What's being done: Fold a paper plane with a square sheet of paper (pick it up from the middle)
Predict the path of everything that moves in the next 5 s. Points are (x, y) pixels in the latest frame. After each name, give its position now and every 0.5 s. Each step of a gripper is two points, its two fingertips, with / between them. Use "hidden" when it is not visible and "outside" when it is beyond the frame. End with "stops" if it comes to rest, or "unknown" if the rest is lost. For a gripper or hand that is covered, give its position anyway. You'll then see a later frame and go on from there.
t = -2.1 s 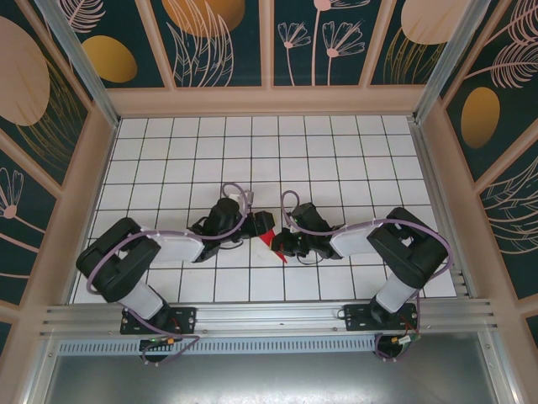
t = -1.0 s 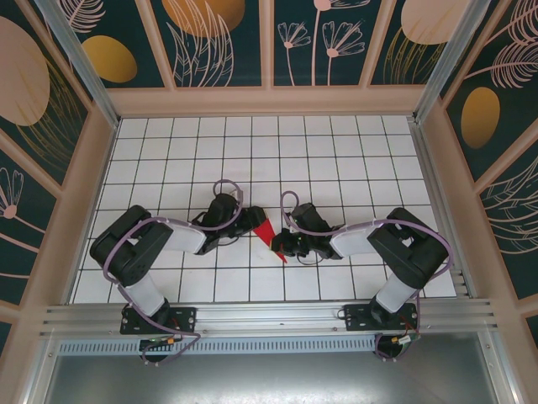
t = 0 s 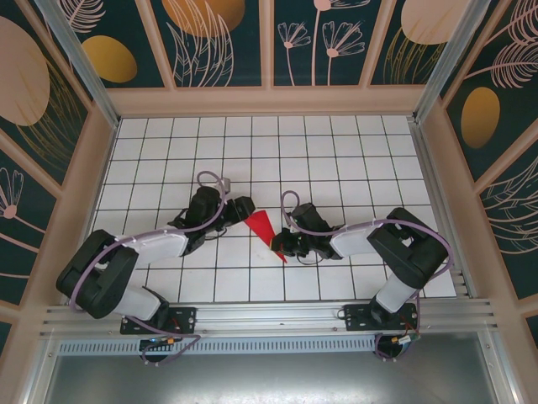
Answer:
robot's left gripper: (246, 208)/(254, 204) (264, 226)/(271, 223) (264, 225)/(269, 222) (264, 225)/(269, 222) (264, 225)/(270, 222) (264, 225)/(270, 222) (264, 225)/(270, 222) (264, 225)/(270, 222) (264, 225)/(271, 222) (264, 224)/(272, 220) (256, 218)/(268, 214)
robot's right gripper: (272, 247)/(272, 247) (272, 247)/(272, 247) (280, 254)/(281, 255) (289, 262)/(290, 263) (277, 251)/(278, 251) (280, 262)/(281, 263) (291, 258)/(293, 258) (273, 245)/(275, 245) (274, 247)/(276, 247) (268, 247)/(269, 247) (268, 247)/(268, 247)

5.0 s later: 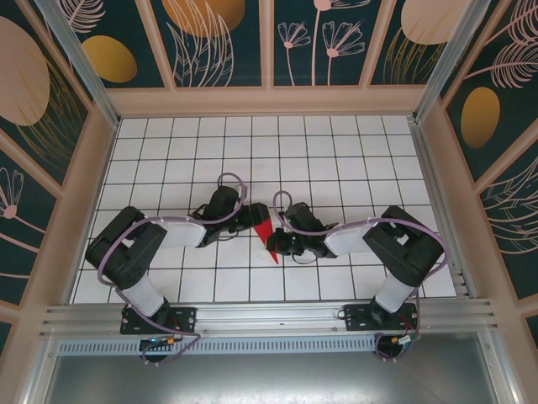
red folded paper plane: (265, 230) (265, 230) (266, 231) (268, 231) (269, 232) (269, 233) (270, 234) (272, 241) stops
robot's left gripper: (256, 218)/(268, 213) (254, 219)/(267, 214) (251, 214)/(264, 209) (245, 210)/(258, 205) (254, 204)/(263, 201) (266, 224)/(273, 221) (265, 226)/(271, 223) (264, 226)/(270, 223) (254, 213)/(263, 209) (270, 229)/(277, 227) (269, 229)/(273, 228)
robot's right gripper: (268, 247)/(268, 247) (268, 247)/(268, 247) (269, 248)/(270, 248) (271, 250)/(271, 250) (270, 248)/(271, 249) (270, 248)/(271, 249) (268, 251)/(270, 252) (269, 265)/(271, 265) (272, 264)/(273, 264) stops

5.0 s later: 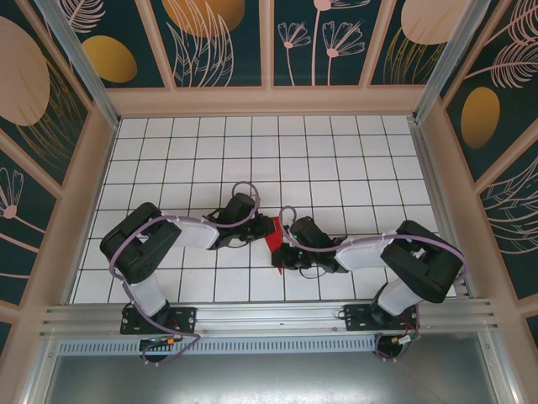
robot's left gripper: (269, 229)/(273, 228) (268, 229)/(272, 227) (261, 223)/(271, 220) (247, 219)/(260, 214) (254, 223)/(276, 218) (255, 225)/(275, 222) (250, 228)/(264, 226) (246, 231)/(255, 229) (241, 233)/(249, 232) stops
robot's right gripper: (272, 261)/(274, 261) (278, 275)/(281, 275) (302, 244)/(308, 246) (312, 236)/(321, 240) (310, 237)/(322, 241) (309, 237)/(320, 241) (303, 237)/(315, 241) (289, 237)/(300, 240) (270, 239)/(282, 241) (264, 241)/(274, 242) (263, 245)/(272, 245)

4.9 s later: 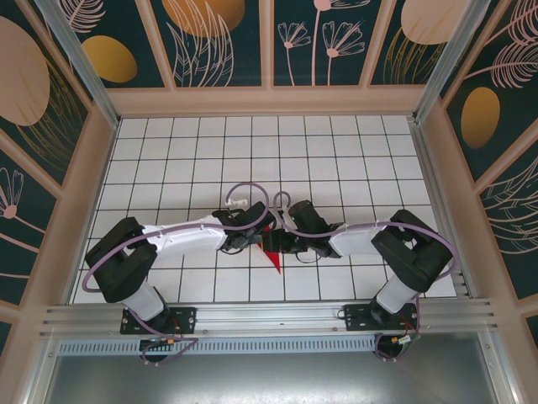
red folded paper plane: (267, 240) (268, 239) (271, 199) stops
robot's left gripper: (242, 233)/(250, 231) (242, 230)/(250, 228) (216, 224)/(225, 220) (204, 225)/(213, 220) (204, 225)/(213, 220) (203, 225)/(213, 220) (180, 219)/(204, 207) (135, 209)/(163, 192) (135, 199)/(165, 189) (134, 189)/(164, 180) (135, 189)/(165, 180)
robot's right gripper: (262, 245)/(272, 245) (266, 247)/(269, 246) (273, 209)/(274, 209) (274, 207)/(279, 207) (271, 209)/(280, 208) (266, 205)/(283, 204) (306, 171)/(328, 175) (382, 190)/(403, 198) (367, 185)/(387, 189) (365, 182)/(394, 186) (365, 181)/(394, 186)

